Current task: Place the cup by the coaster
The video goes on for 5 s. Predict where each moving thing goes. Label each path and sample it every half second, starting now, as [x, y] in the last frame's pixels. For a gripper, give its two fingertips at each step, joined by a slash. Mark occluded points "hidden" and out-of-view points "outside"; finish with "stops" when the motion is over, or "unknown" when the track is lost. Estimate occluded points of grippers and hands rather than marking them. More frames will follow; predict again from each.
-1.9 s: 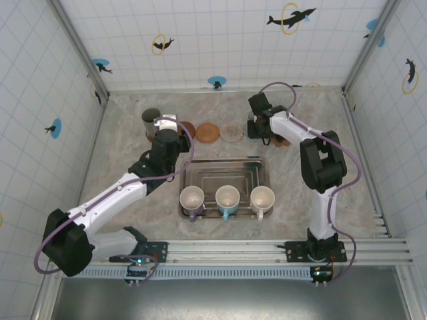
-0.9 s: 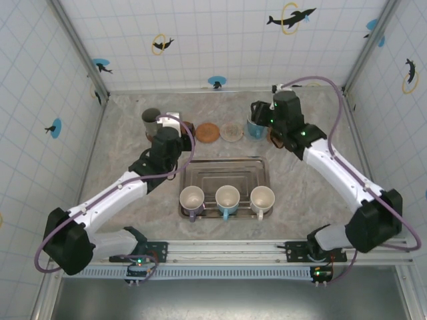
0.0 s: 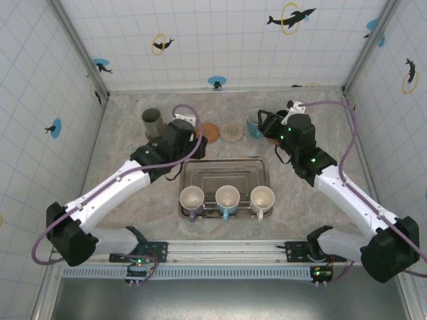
purple mug: [192, 201] [192, 201] [192, 201] hidden [192, 201] [192, 201] [192, 201] [192, 199] [193, 194] [192, 186] [190, 170]
robot's left gripper: [191, 139]/[206, 140] [185, 154]/[200, 156] [185, 190]/[199, 194] [180, 213]/[194, 217] [184, 215]/[198, 219] [185, 217]/[196, 219] [189, 215]/[196, 216] [189, 214]/[192, 215] [189, 211]/[192, 212] [191, 202]/[194, 202] [189, 186]/[192, 186]

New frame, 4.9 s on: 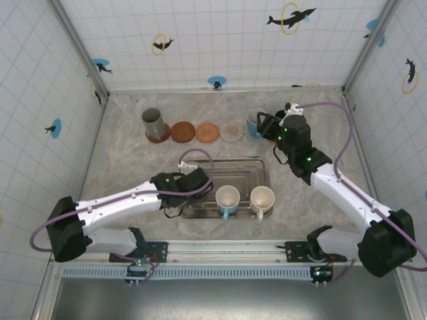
purple mug: [190, 176] [191, 146] hidden hidden hidden hidden hidden hidden hidden hidden hidden
robot's left gripper: [189, 191]/[192, 192] [193, 159]/[196, 159] [190, 137]/[193, 137] [184, 132]/[187, 132] [182, 133]/[185, 133] [181, 132]/[184, 131] [180, 133]/[183, 133] stops

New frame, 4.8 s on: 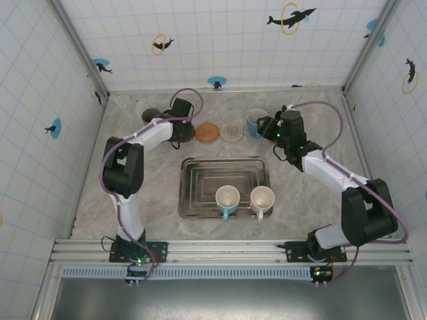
robot's left gripper: [181, 136]/[184, 135] [181, 136]/[184, 135] [178, 138]/[185, 137] [172, 129]/[186, 127] [177, 116]/[193, 113] [181, 127]/[197, 125] [186, 127]/[202, 126] [198, 119]/[214, 118] [194, 119]/[211, 116] [205, 129]/[222, 128] [208, 128]/[224, 128]
robot's right gripper: [259, 120]/[271, 126] [258, 120]/[271, 126] [258, 120]/[271, 126] [260, 122]/[272, 128] [257, 115]/[271, 121] [252, 123]/[269, 126] [245, 125]/[262, 128] [256, 124]/[273, 129] [264, 125]/[283, 130] [251, 125]/[271, 128] [236, 141]/[259, 140]

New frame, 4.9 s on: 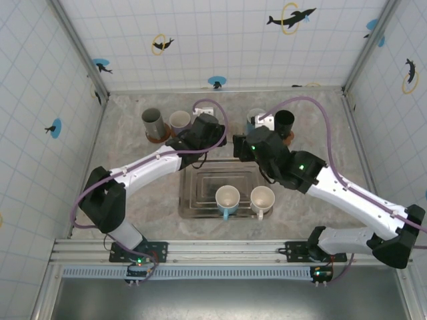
white mug: [262, 201] [262, 201] [262, 201] [262, 201] [262, 201] [262, 201] [263, 199] [263, 196] [262, 186] [258, 166] [247, 144]
robot's left gripper: [208, 130]/[225, 129] [201, 126]/[218, 126] [190, 125]/[208, 125] [190, 126]/[208, 126] [187, 127]/[205, 127] [186, 128]/[204, 128] [185, 127]/[203, 127] [184, 127]/[202, 127] [183, 128]/[201, 128] [181, 128]/[199, 128] [179, 129]/[197, 129]
robot's right gripper: [235, 137]/[257, 136] [252, 166]/[273, 164] [251, 200]/[272, 196] [259, 209]/[277, 210] [254, 213]/[271, 214] [257, 211]/[269, 212] [259, 213]/[265, 213] [262, 212]/[265, 212] [262, 203]/[265, 202] [260, 182]/[263, 182] [248, 159]/[250, 158]

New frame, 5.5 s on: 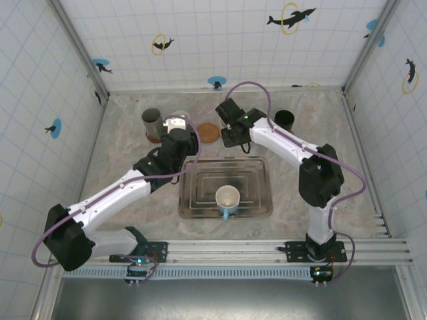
robot's left gripper: [176, 132]/[194, 131] [174, 132]/[191, 131] [172, 132]/[190, 131] [171, 132]/[188, 131] [171, 132]/[188, 131] [171, 133]/[188, 131] [171, 133]/[188, 131] [172, 133]/[188, 131] [172, 133]/[189, 131] [181, 131]/[198, 131] [192, 135]/[210, 136]
robot's right gripper: [233, 139]/[235, 139] [233, 135]/[235, 134] [233, 132]/[235, 132] [233, 133]/[235, 132] [233, 132]/[236, 132] [233, 132]/[235, 132] [232, 133]/[236, 133] [231, 136]/[242, 134] [234, 126]/[248, 125] [242, 97]/[261, 100] [256, 112]/[275, 117]

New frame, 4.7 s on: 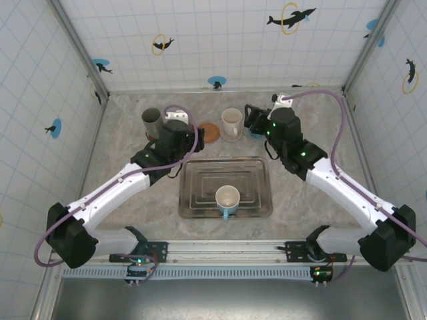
light blue mug: [228, 201] [228, 201] [228, 201] [228, 201] [228, 201] [228, 201] [226, 199] [223, 190] hidden hidden hidden
robot's left gripper: [186, 130]/[203, 130] [198, 142]/[215, 145] [212, 176]/[229, 184] [208, 203]/[225, 211] [212, 208]/[229, 215] [216, 212]/[228, 217] [220, 212]/[222, 213] [217, 206]/[220, 207] [209, 184]/[212, 184] [209, 161]/[211, 161] [206, 133]/[208, 133]
robot's right gripper: [247, 106]/[266, 111] [259, 111]/[279, 117] [260, 113]/[281, 119] [261, 112]/[282, 119] [261, 112]/[282, 119] [260, 113]/[280, 120] [260, 113]/[280, 120] [260, 113]/[281, 120] [262, 114]/[282, 121] [264, 114]/[283, 121] [270, 113]/[290, 121]

